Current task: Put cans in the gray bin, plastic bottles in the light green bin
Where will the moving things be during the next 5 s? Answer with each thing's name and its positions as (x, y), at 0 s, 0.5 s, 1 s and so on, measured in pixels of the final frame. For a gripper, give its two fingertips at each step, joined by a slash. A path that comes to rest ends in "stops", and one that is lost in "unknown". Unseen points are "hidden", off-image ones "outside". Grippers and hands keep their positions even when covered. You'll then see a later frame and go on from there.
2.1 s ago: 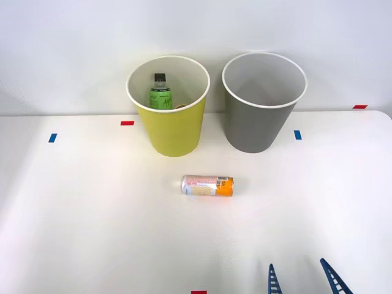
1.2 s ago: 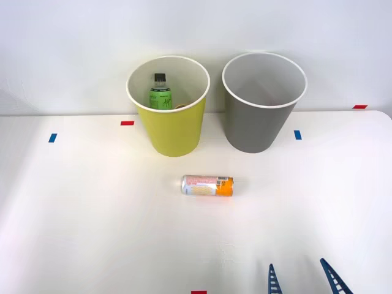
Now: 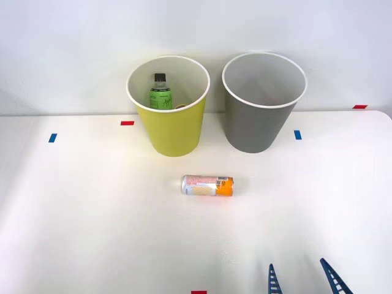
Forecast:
robot's right gripper: (274, 267)/(321, 262) (274, 267)/(321, 262) (267, 272)/(314, 264) (269, 254)/(311, 230) (257, 226)/(287, 191) (237, 215)/(255, 176) (227, 215)/(233, 173) (229, 211)/(226, 171) (220, 215)/(213, 175) (205, 210)/(199, 173) (207, 206)/(201, 170)

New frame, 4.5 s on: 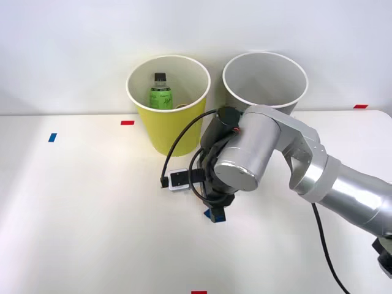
orange and white drink can: (208, 186) (208, 186) (208, 185) (208, 185) (209, 184) (219, 181) (229, 178) (236, 168) (236, 130) (241, 80) (249, 51)
robot's right gripper: (206, 211)/(199, 173) (207, 207)/(200, 171) (205, 208)/(198, 172) (201, 207)/(196, 172) (201, 194)/(199, 181) (201, 185)/(201, 183) (216, 181)/(216, 178) (230, 165)/(232, 163) (226, 124)/(229, 122) (233, 66)/(236, 64) (245, 32)/(248, 31)

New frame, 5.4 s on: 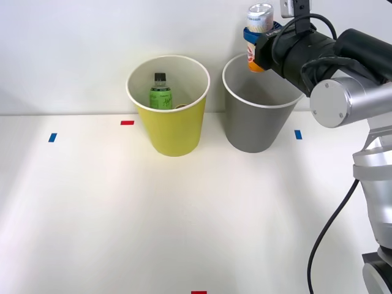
robot's right gripper: (254, 26)/(257, 25) (252, 28)/(255, 27) (229, 31)/(264, 19) (227, 38)/(269, 25) (228, 48)/(273, 37) (238, 99)/(283, 85) (247, 147)/(289, 133) (255, 184)/(296, 171) (246, 195)/(286, 183) (244, 214)/(284, 200) (252, 237)/(295, 225)

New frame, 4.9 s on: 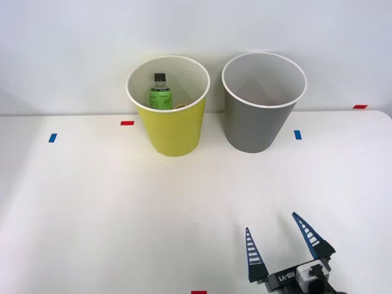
robot's right gripper: (250, 229)/(292, 216) (256, 248)/(301, 240) (255, 253)/(300, 240) (255, 258)/(300, 244) stops

